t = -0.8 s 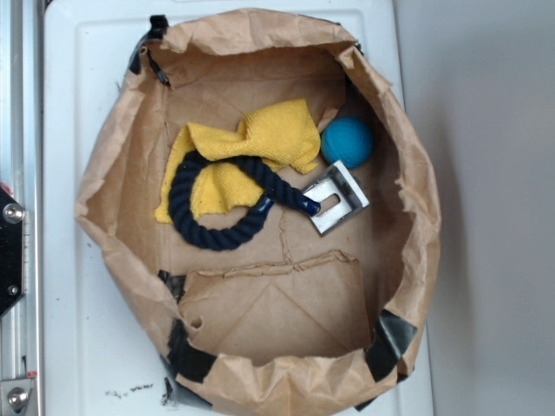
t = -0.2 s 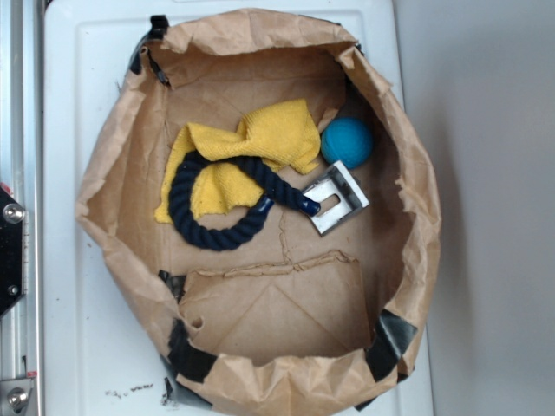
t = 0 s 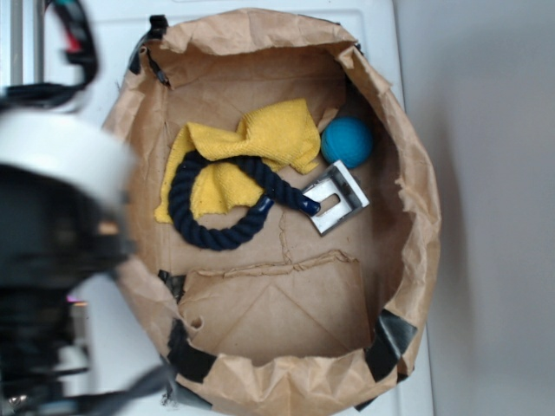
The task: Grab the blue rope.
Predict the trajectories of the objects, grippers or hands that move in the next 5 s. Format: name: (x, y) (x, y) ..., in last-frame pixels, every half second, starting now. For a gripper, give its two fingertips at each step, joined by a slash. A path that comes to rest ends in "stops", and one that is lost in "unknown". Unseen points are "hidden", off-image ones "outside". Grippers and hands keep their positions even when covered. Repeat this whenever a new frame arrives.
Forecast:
black robot gripper: (56, 351)/(52, 217) (137, 331)/(138, 190) (185, 319)/(189, 173) (224, 288)/(230, 148) (269, 243)/(269, 113) (246, 271)/(250, 142) (232, 290)/(236, 162) (229, 297)/(230, 168) (227, 303)/(224, 173) (224, 288)/(226, 165) (221, 279)/(227, 160)

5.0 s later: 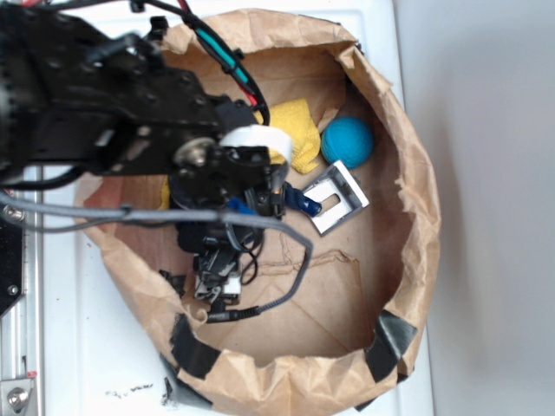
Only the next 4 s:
dark blue rope: (231, 201) (231, 201) (231, 201) (232, 201) (233, 200) (234, 199) (226, 199) (218, 199) (217, 202)
black robot gripper: (221, 279)/(227, 160) (232, 275)/(237, 164) (234, 269)/(240, 172) (233, 261)/(238, 179) (231, 254)/(236, 186) (230, 247)/(235, 194) (205, 244)/(210, 197) (180, 244)/(186, 202) (178, 250)/(185, 208)

